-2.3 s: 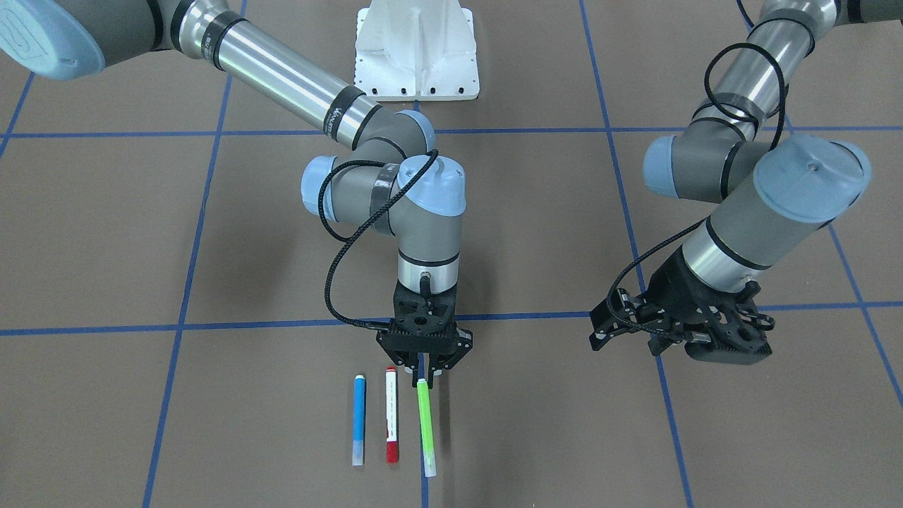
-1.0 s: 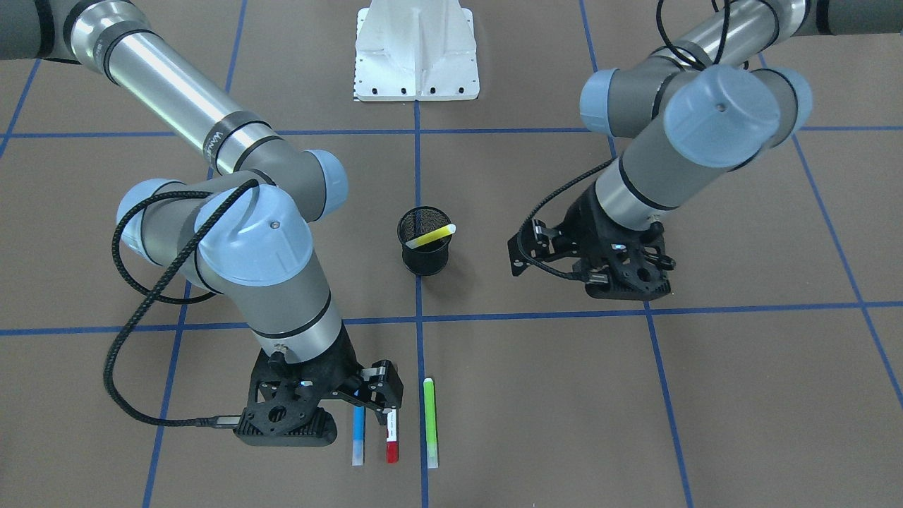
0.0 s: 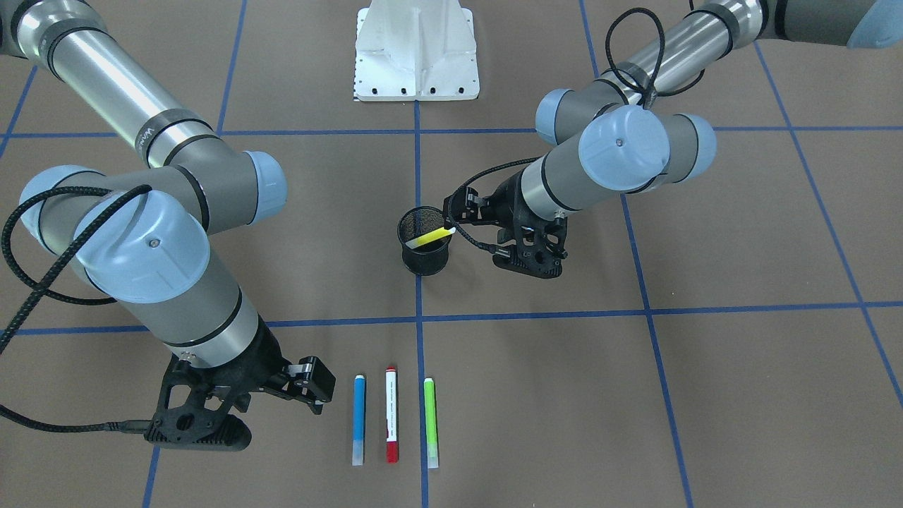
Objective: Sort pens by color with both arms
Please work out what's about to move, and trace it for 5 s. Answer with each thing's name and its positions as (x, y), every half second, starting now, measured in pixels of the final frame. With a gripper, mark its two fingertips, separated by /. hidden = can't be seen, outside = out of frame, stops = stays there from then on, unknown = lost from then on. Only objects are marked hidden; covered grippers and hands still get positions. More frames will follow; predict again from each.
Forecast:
robot's left gripper: (493, 238)/(445, 224) (482, 233)/(441, 220) (469, 228)/(435, 215) (462, 230)/(434, 220) (458, 229)/(435, 221) (454, 229)/(434, 222) (454, 233)/(435, 227) (453, 236)/(437, 231) (449, 234)/(439, 231) (439, 230)/(430, 228) (443, 226)/(433, 224)

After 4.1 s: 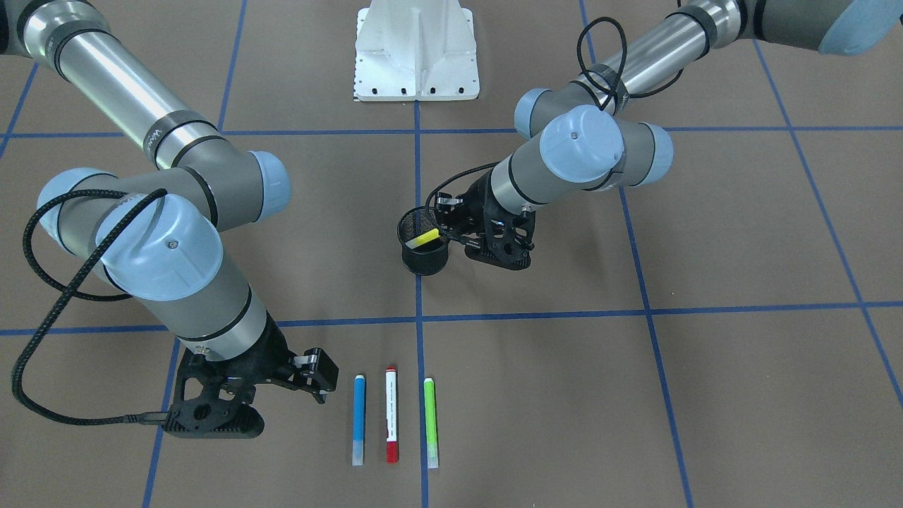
yellow highlighter pen: (429, 237) (437, 238) (446, 239) (459, 249) (496, 304) (533, 359) (513, 383) (488, 404) (463, 425) stops
robot's left gripper: (447, 233)/(438, 231) (436, 229)/(427, 226) (449, 225)/(439, 222) (501, 238)/(490, 235) (578, 312)/(566, 311) (554, 322)/(541, 323) (511, 370)/(500, 373) (489, 399)/(478, 402) (478, 401)/(461, 406) (484, 394)/(433, 398) (558, 418)/(488, 413)
robot's right gripper: (321, 397)/(255, 398) (320, 397)/(254, 398) (324, 391)/(256, 393) (275, 376)/(204, 371) (195, 363)/(125, 353) (78, 337)/outside (26, 314)/outside (19, 313)/outside (21, 315)/outside (21, 316)/outside (12, 317)/outside

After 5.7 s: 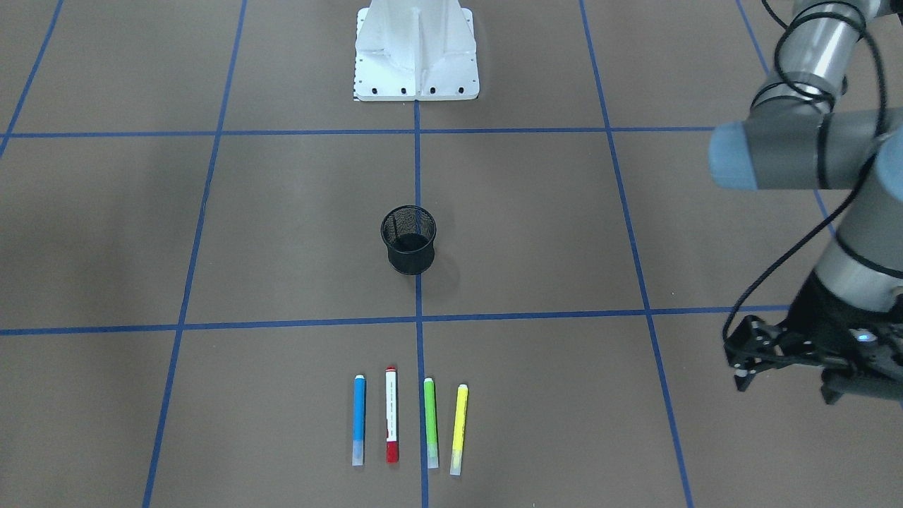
robot's left gripper: (816, 400)/(735, 387) outside/(854, 280) outside outside outside outside outside stops

